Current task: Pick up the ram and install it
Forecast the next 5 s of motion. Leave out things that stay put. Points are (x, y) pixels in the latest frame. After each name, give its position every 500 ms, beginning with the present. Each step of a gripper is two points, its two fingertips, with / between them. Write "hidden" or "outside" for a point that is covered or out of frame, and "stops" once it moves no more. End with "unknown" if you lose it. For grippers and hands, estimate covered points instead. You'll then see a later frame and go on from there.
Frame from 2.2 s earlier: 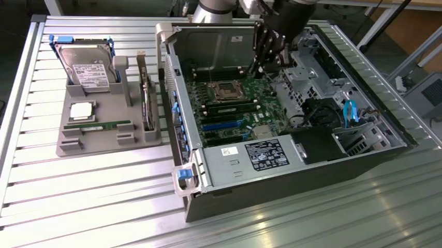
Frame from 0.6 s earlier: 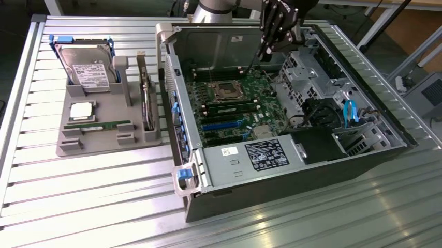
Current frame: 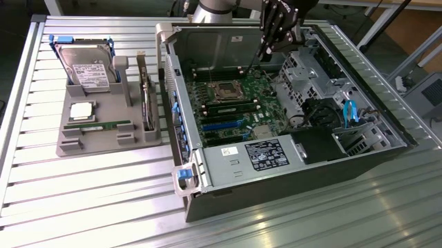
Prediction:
gripper: (262, 56)/(263, 59) (263, 57)/(263, 57) (265, 57)/(265, 57) (263, 62)/(263, 62) (260, 69)/(260, 69) (258, 74)/(258, 74) (256, 79)/(256, 79) (254, 84)/(254, 84) (252, 89)/(252, 89) (250, 93)/(250, 93) (249, 96)/(249, 96)

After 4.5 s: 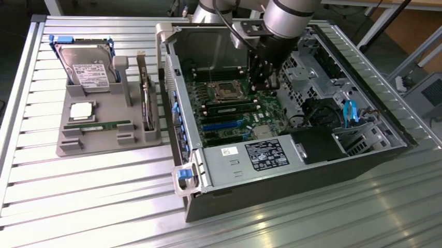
gripper: (250, 93)/(250, 93) (249, 96)/(249, 96) (247, 100)/(247, 100) (251, 99)/(251, 99) (256, 99)/(256, 99) stops

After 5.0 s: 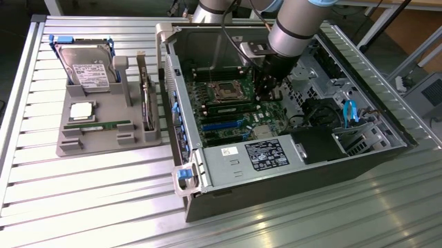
gripper: (255, 102)/(255, 102) (255, 102)/(255, 102) (255, 103)/(255, 103) (255, 103)/(255, 103) (256, 100)/(256, 100) (257, 96)/(257, 96) (247, 97)/(247, 97) (234, 99)/(234, 99) (227, 100)/(227, 100) (226, 100)/(226, 100) (225, 104)/(225, 104)

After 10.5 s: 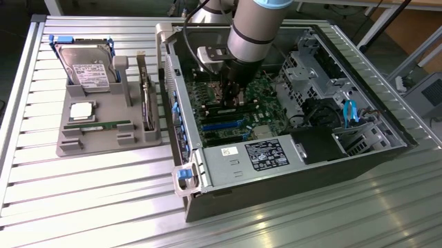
gripper: (224, 108)/(224, 108) (227, 101)/(227, 101) (231, 90)/(231, 90) (236, 76)/(236, 76) (238, 69)/(238, 69) (238, 69)/(238, 69) (238, 69)/(238, 69) (241, 69)/(241, 69) (247, 68)/(247, 68) stops

